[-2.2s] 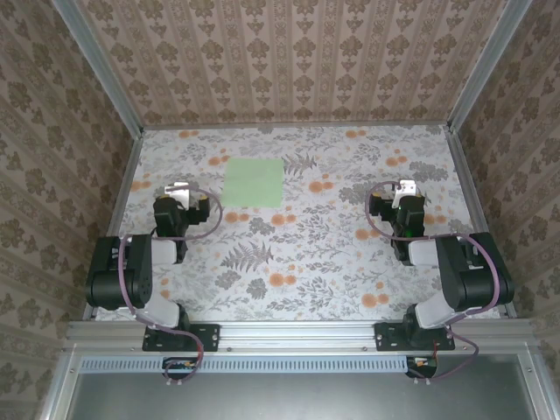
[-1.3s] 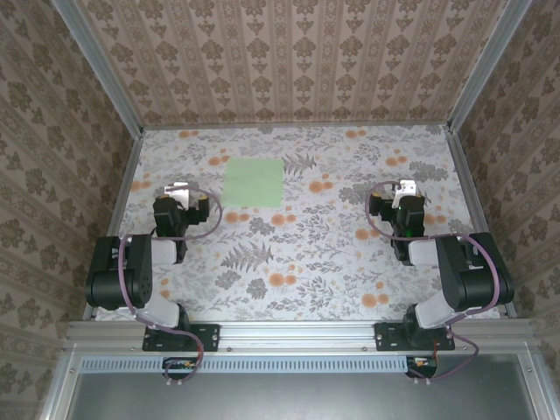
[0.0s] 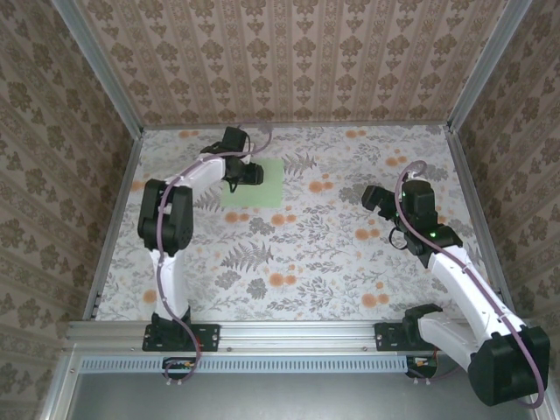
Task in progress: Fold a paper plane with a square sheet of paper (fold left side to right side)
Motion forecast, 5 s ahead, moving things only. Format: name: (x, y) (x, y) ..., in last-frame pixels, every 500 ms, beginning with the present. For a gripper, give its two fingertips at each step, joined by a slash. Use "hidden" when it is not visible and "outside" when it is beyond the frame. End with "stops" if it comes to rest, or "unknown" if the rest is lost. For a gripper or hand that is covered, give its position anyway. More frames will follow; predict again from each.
light green paper sheet: (253, 182) (268, 202) (282, 221) (291, 233) (291, 233) (292, 233) (293, 233) (293, 233) (292, 231) (291, 229) (297, 219)
robot's left gripper: (246, 179)/(258, 179) (258, 190)/(265, 190) (279, 219)/(286, 220) (291, 237)/(299, 238) (268, 224)/(278, 222) (267, 239)/(276, 236) (267, 242)/(276, 240) (268, 243)/(277, 240) (269, 242)/(278, 240) (271, 241)/(280, 238) (255, 227)/(267, 223)
robot's right gripper: (370, 191)/(398, 202) (368, 193)/(396, 203) (365, 193)/(393, 204) (351, 202)/(379, 211) (324, 203)/(353, 208) (313, 208)/(342, 210) (306, 210)/(334, 212) (301, 213)/(329, 214) (289, 223)/(315, 223) (291, 227)/(308, 228) (295, 221)/(301, 221)

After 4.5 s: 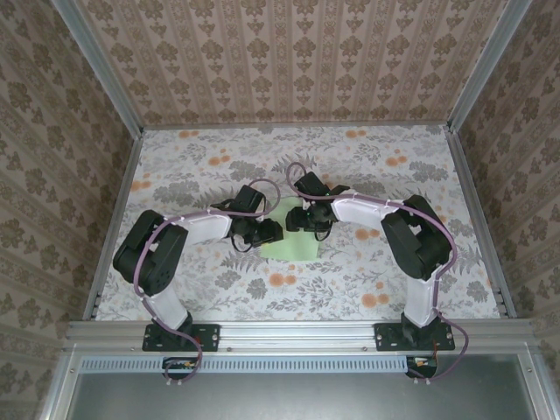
light green paper sheet: (291, 229) (297, 219) (302, 201) (302, 177) (298, 175) (297, 180) (295, 215) (287, 239) (285, 243) (286, 242) (291, 242)
robot's left gripper: (271, 241)/(280, 238) (255, 227)/(267, 223) (238, 191)/(252, 189) (250, 163)/(257, 173) (270, 169)/(272, 178) (269, 176)/(269, 176) (268, 214)/(268, 214) (262, 241)/(262, 241) (261, 240)/(261, 240) (261, 238)/(265, 237) (272, 239)/(282, 236)
robot's right gripper: (291, 227)/(308, 228) (295, 221)/(301, 222) (300, 193)/(304, 192) (300, 176)/(301, 173) (299, 176)/(300, 173) (306, 176)/(312, 170) (320, 188)/(339, 184) (322, 219)/(327, 220) (309, 239)/(311, 240) stops

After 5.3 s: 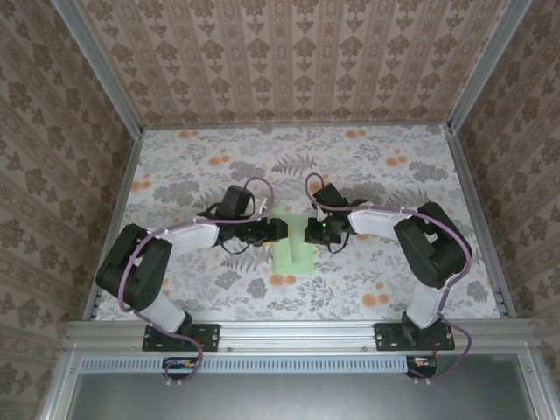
robot's left gripper: (278, 239)/(289, 235) (283, 238)/(288, 237) (285, 238)/(286, 238) (285, 238)/(286, 238) (276, 240)/(286, 237) (275, 240)/(287, 237) (279, 245)/(291, 243) stops
robot's right gripper: (307, 240)/(310, 240) (301, 227)/(310, 229) (289, 225)/(299, 228) (293, 230)/(294, 231) (302, 234)/(302, 234) (307, 237)/(308, 237) (309, 238)/(310, 238) (311, 229)/(325, 231) (325, 221)/(349, 226) stops

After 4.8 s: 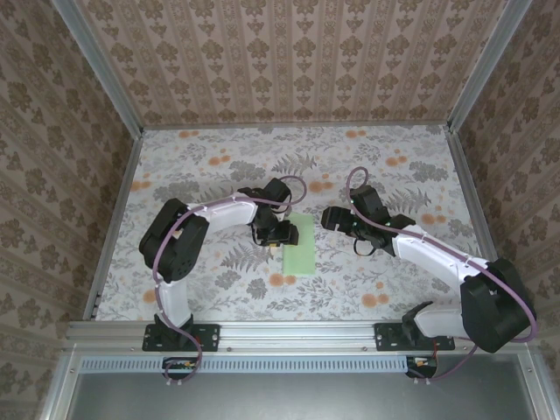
robot's left gripper: (279, 246)/(293, 245) (279, 246)/(293, 246) (279, 246)/(293, 246) (279, 246)/(294, 246) (279, 246)/(294, 245) (279, 246)/(294, 245) (279, 246)/(294, 246) (279, 246)/(294, 246) (279, 246)/(294, 245) (277, 229)/(291, 229) (295, 238)/(300, 237)
robot's right gripper: (327, 218)/(351, 224) (327, 218)/(351, 224) (327, 219)/(352, 226) (327, 219)/(352, 225) (327, 219)/(352, 225) (322, 221)/(344, 227) (316, 233)/(320, 234) (309, 237)/(311, 238) (310, 242)/(312, 242) stops

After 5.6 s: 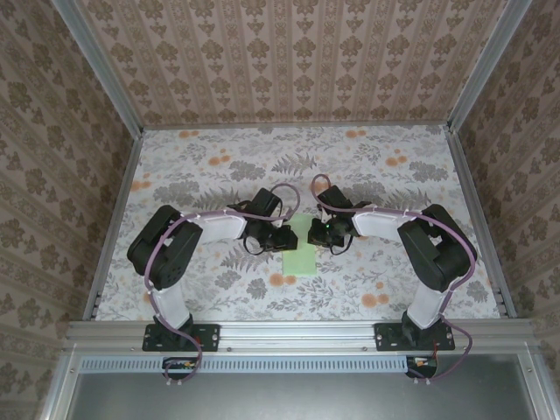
robot's left gripper: (292, 249)/(296, 248) (289, 250)/(292, 249) (281, 249)/(283, 249) (285, 237)/(288, 236) (293, 244)/(296, 243) (293, 245)/(296, 245) (294, 246)/(297, 246) (294, 246)/(297, 246) (292, 250)/(295, 250) (290, 256)/(293, 255) (291, 262)/(293, 262)
robot's right gripper: (311, 242)/(313, 243) (312, 242)/(314, 243) (312, 242)/(314, 243) (312, 242)/(314, 243) (312, 242)/(314, 243) (311, 241)/(313, 241) (302, 225)/(304, 226) stops

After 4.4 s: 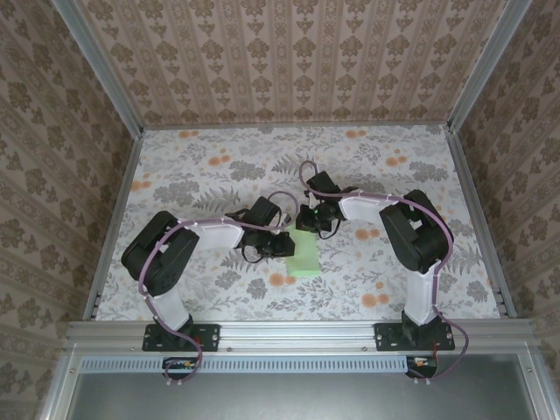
robot's left gripper: (290, 254)/(293, 254) (290, 261)/(293, 261) (291, 267)/(293, 267) (289, 275)/(292, 275) (286, 273)/(290, 273) (290, 247)/(294, 247) (295, 254)/(299, 254) (296, 255)/(300, 255) (296, 255)/(299, 255) (296, 255)/(299, 255) (297, 245)/(301, 245)
robot's right gripper: (299, 228)/(301, 228) (299, 228)/(301, 228) (300, 228)/(302, 228) (300, 228)/(302, 228) (299, 228)/(302, 228) (299, 228)/(302, 228) (299, 228)/(301, 228) (306, 221)/(310, 222) (319, 244)/(321, 244) (313, 262)/(316, 263) (312, 262)/(315, 263)

